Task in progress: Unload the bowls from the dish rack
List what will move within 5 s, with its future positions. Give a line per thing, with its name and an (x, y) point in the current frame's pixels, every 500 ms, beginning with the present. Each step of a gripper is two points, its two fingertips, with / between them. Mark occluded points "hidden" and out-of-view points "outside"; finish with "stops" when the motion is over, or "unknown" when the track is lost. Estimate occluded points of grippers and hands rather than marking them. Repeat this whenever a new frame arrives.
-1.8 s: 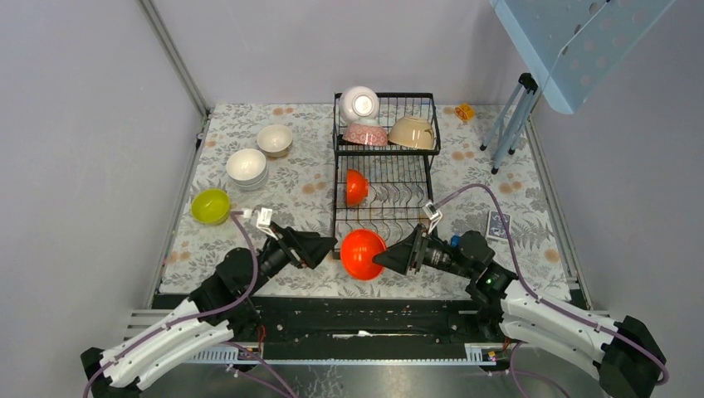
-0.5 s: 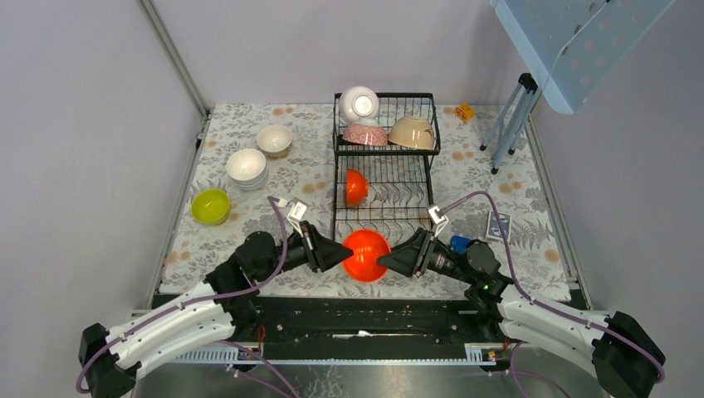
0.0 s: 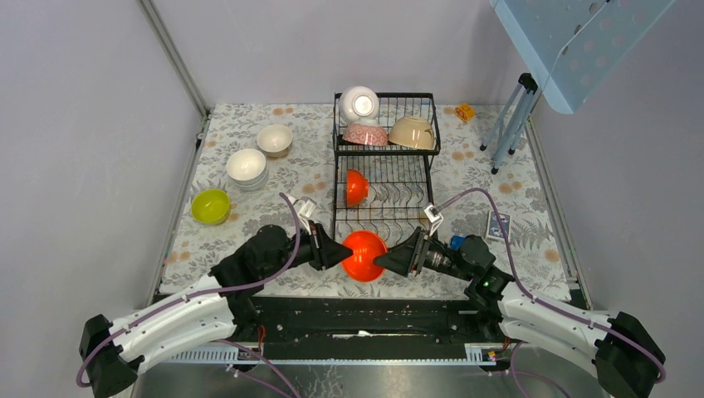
orange bowl: (364, 255) (362, 255) (362, 255) (358, 251) (353, 238) (342, 232) (335, 232) (334, 234) (334, 235) (335, 237) (377, 221)
robot's left gripper: (349, 249)/(353, 250) (347, 247)/(350, 248) (348, 249)/(351, 251) (344, 249)/(344, 249) (337, 234)/(337, 234) (324, 236)/(324, 236) (317, 240)/(317, 240) (316, 239)/(316, 239) (315, 240)/(315, 240) (311, 241)/(321, 235) (298, 239)/(320, 226)
robot's right gripper: (373, 259)/(377, 255) (371, 258)/(376, 254) (371, 258)/(376, 254) (370, 254)/(380, 249) (384, 231)/(403, 223) (364, 239)/(376, 231) (350, 232)/(365, 224) (345, 227)/(356, 222) (349, 226)/(353, 224) (351, 225)/(353, 224) (396, 213)/(398, 212)

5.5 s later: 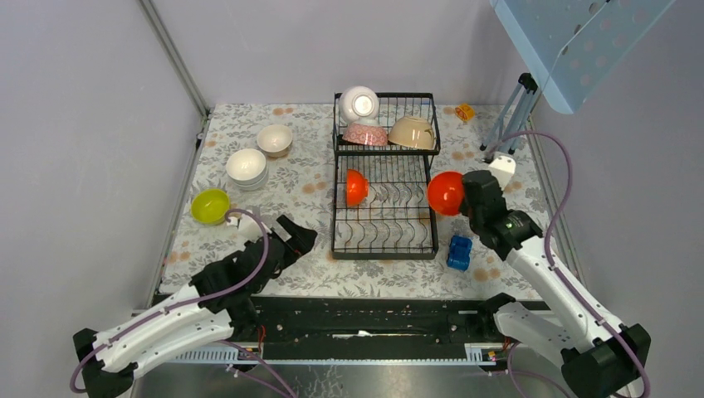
orange bowl: (447, 194) (467, 176) (465, 160) (459, 162) stops
robot's right gripper: (470, 197)/(472, 198) (486, 190)/(487, 192) (477, 176)/(477, 177) (470, 177)/(471, 179) (471, 178)/(471, 179) (468, 176)/(472, 182) (464, 162)/(480, 184) (443, 192)/(465, 207) (387, 246)/(408, 240) (350, 218)/(380, 208) (338, 192)/(368, 187)

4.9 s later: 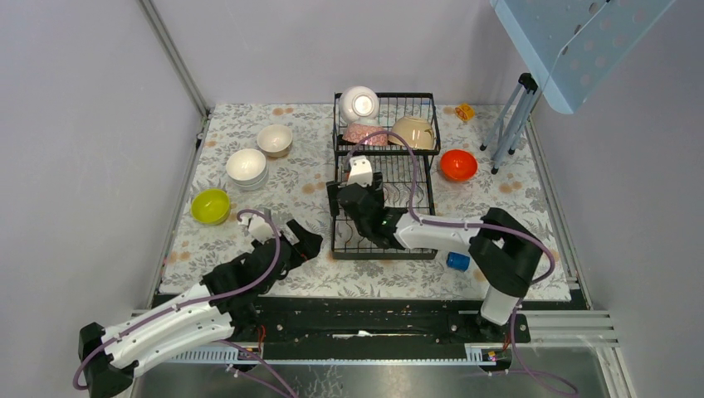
orange bowl: hidden (356, 187) (356, 186) (356, 184) (356, 184) (356, 185) (356, 185) (359, 185) (364, 191) (367, 210) (361, 237)
robot's left gripper: (296, 248)/(320, 237) (295, 251)/(319, 239) (295, 253)/(319, 241) (296, 255)/(320, 243) (297, 254)/(321, 242) (298, 254)/(323, 242) (298, 255)/(323, 243) (298, 255)/(322, 243) (298, 255)/(322, 243) (289, 236)/(313, 224) (300, 223)/(324, 223)
robot's right gripper: (336, 195)/(367, 189) (346, 189)/(376, 186) (343, 192)/(372, 188) (344, 191)/(367, 188) (346, 191)/(367, 187) (348, 192)/(369, 186) (349, 193)/(370, 185) (349, 189)/(370, 181) (354, 191)/(377, 184) (363, 222)/(382, 214) (365, 253)/(375, 248)

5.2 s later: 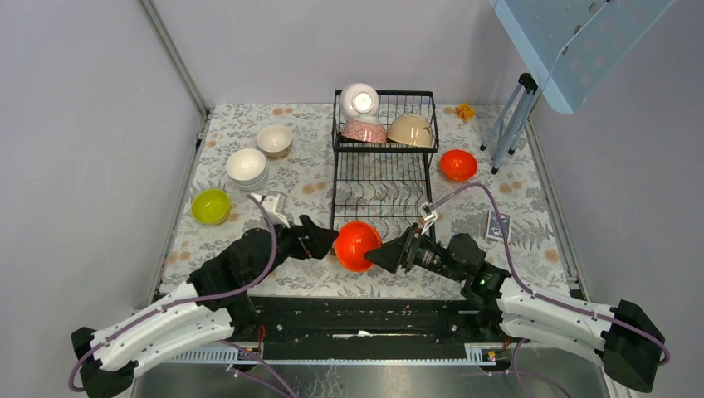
orange bowl: (359, 246) (361, 251) (361, 252) (360, 252) (360, 252) (357, 250) (354, 245) (338, 232) (329, 225) stops
robot's left gripper: (311, 228)/(337, 231) (321, 237)/(343, 244) (332, 241)/(347, 246) (338, 244)/(349, 248) (346, 246)/(346, 247) (344, 247)/(344, 247) (340, 242)/(340, 242) (319, 235)/(319, 235) (308, 234)/(308, 234) (309, 239)/(309, 239) (310, 241)/(310, 241)
robot's right gripper: (365, 253)/(372, 248) (368, 258)/(374, 254) (368, 259)/(373, 255) (367, 259)/(373, 255) (366, 260)/(372, 256) (364, 260)/(375, 252) (372, 235)/(395, 228) (384, 212)/(414, 202) (349, 224)/(371, 212) (336, 225)/(353, 218) (335, 228)/(348, 222)

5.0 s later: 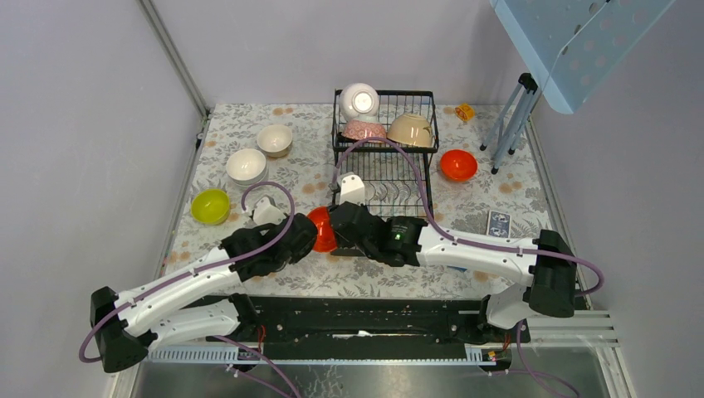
orange bowl: (326, 229) (324, 231) (323, 232) (323, 232) (321, 228) (318, 227) (315, 225) (326, 232) (381, 218) (440, 189) (461, 165)
robot's left gripper: (310, 241)/(310, 241) (310, 242)/(310, 242) (310, 244)/(310, 244) (309, 242)/(309, 242) (310, 237)/(310, 237) (300, 240)/(300, 240) (300, 239)/(300, 239) (297, 242)/(321, 225) (286, 228)/(306, 217) (296, 234)/(319, 224) (305, 239)/(329, 227)
robot's right gripper: (335, 228)/(348, 222) (340, 226)/(346, 223) (341, 226)/(345, 225) (342, 226)/(345, 225) (336, 228)/(350, 222) (335, 225)/(347, 220) (334, 224)/(336, 223) (344, 227)/(344, 227) (411, 200)/(411, 200) (479, 204)/(479, 204) (481, 178)/(481, 178)

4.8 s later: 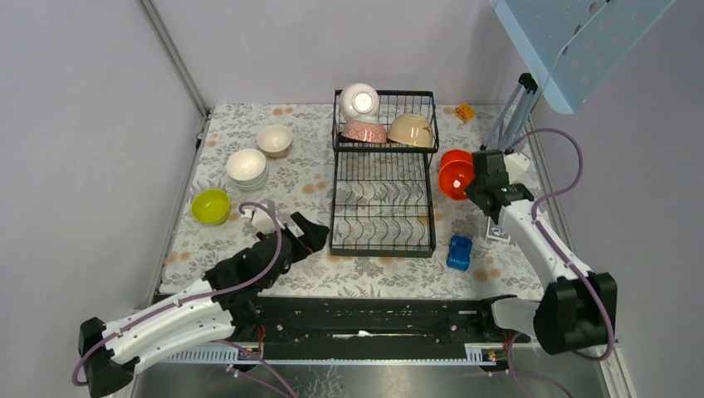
orange bowl: (456, 180) (467, 143) (463, 151) (461, 154) (460, 157) (457, 161) stops
robot's left gripper: (302, 238)/(326, 227) (307, 245)/(330, 234) (307, 247)/(329, 236) (307, 249)/(330, 238) (309, 252)/(332, 241) stops
robot's right gripper: (476, 192)/(476, 192) (483, 159)/(483, 159) (477, 165)/(477, 165) (473, 168)/(473, 168) (472, 171)/(472, 171) (471, 170)/(473, 172) (470, 168)/(475, 174) (472, 166)/(478, 173) (473, 172)/(476, 175) stops

